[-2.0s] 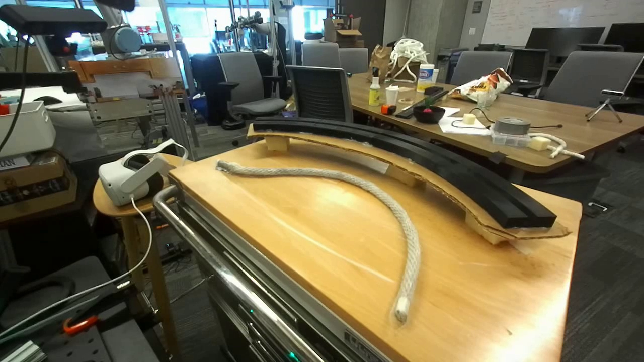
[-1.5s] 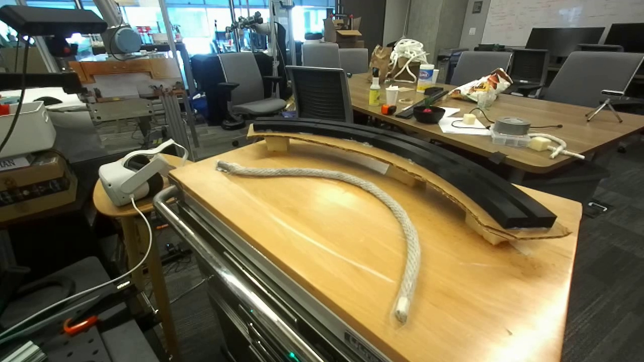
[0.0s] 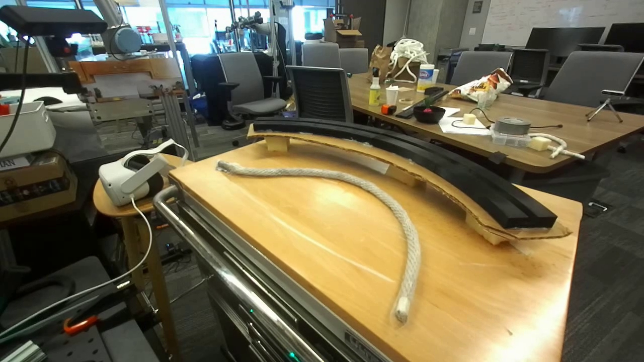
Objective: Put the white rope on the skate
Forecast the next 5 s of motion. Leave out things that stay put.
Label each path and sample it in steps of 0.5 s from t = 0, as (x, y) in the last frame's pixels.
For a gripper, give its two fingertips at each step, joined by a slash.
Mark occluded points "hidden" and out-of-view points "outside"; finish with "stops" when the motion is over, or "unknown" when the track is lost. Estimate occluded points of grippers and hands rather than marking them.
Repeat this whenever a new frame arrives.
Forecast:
gripper: outside outside/(275, 12) (311, 32)/(262, 37) (311, 84)/(270, 86) (307, 93)/(267, 96) (285, 129)/(243, 135) (277, 138)/(237, 145) (251, 150)/(215, 158) (247, 159)/(212, 167) (249, 166)/(214, 173) (247, 171)/(225, 175)

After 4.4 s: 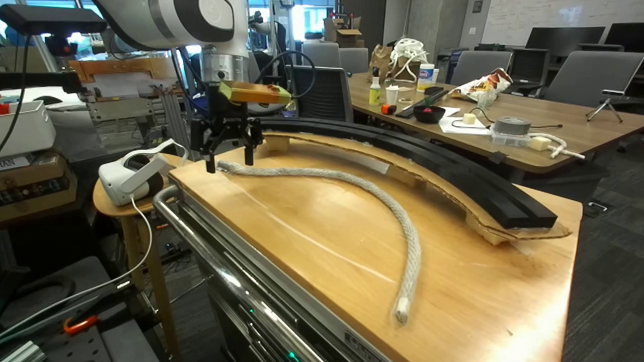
white rope: (362, 185) (362, 185) (363, 185) (363, 185) (362, 184) (361, 183) (364, 185) (356, 179) (350, 177) (342, 176) (342, 179)
gripper: (248, 166)/(213, 173) (249, 169)/(222, 175) (242, 173)/(234, 174) (248, 159)/(245, 160) (259, 118)/(256, 119) (271, 97)/(269, 98) (280, 102)/(278, 103) (282, 90)/(280, 90) (274, 92)/(272, 91) (280, 92)/(278, 91) (289, 97)/(287, 97)

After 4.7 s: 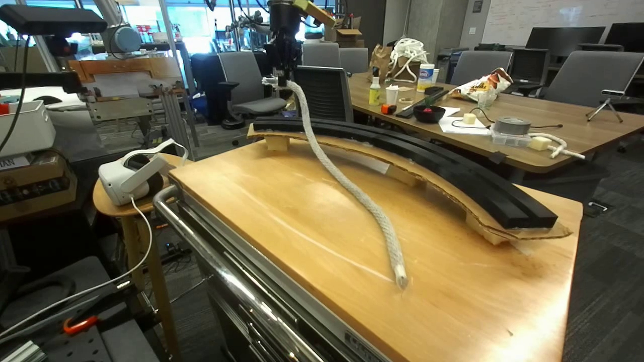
white rope: (336, 174) (347, 184) (358, 194) (367, 202) stops
gripper: (286, 87)/(284, 87) (289, 107)/(287, 106) (295, 109)/(293, 109) (288, 116)/(286, 116) (288, 119)/(286, 119) (295, 111)/(287, 110) (321, 63)/(297, 65) (326, 55)/(295, 56) (346, 60)/(309, 65) (371, 74)/(327, 79) (369, 83)/(327, 88)

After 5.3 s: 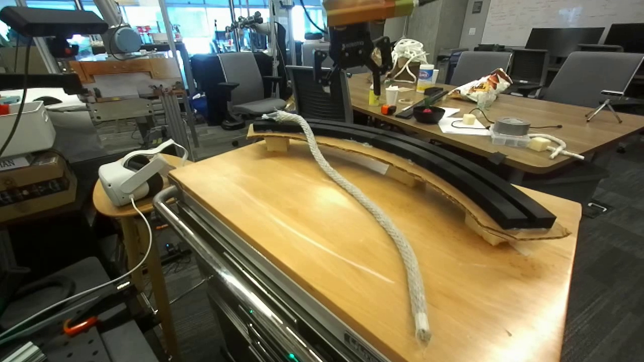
white rope: (367, 203) (367, 203) (367, 203) (367, 203) (367, 203) (367, 203) (366, 196) (364, 178) (361, 160) (353, 152) (345, 146)
gripper: (376, 95)/(336, 104) (372, 152)/(328, 160) (369, 161)/(326, 171) (367, 173)/(329, 184) (372, 189)/(333, 196) (369, 193)/(339, 197) (361, 194)/(353, 195) (363, 186)/(358, 187) (379, 147)/(374, 149) (374, 133)/(369, 135) (369, 117)/(364, 118)

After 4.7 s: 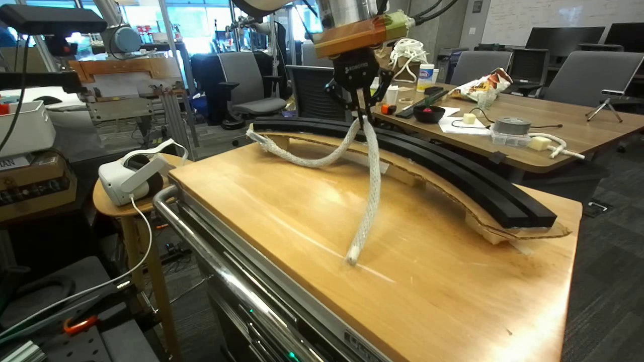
white rope: (347, 151) (343, 141) (344, 140) (346, 138) (347, 137) (351, 148) (351, 153) (349, 156) (349, 159) (339, 155) (329, 153)
gripper: (370, 126)/(364, 127) (369, 110)/(363, 111) (369, 87)/(363, 88) (373, 75)/(368, 75) (388, 86)/(383, 87) (400, 119)/(395, 121) (404, 122)/(398, 125) (397, 131)/(392, 133) (401, 137)/(396, 138) (387, 126)/(381, 127) (370, 116)/(365, 116)

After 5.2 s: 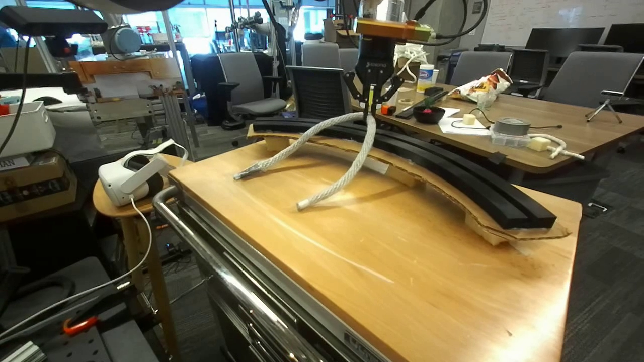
white rope: (327, 154) (332, 156) (338, 159) stops
gripper: (372, 121)/(367, 121) (385, 130)/(379, 130) (392, 138)/(384, 138) (428, 97)/(396, 102) (473, 41)/(421, 53) (464, 54)/(415, 63) (431, 103)/(388, 106) (439, 108)/(399, 113) (439, 110)/(398, 115) (440, 105)/(396, 111) (447, 131)/(399, 131)

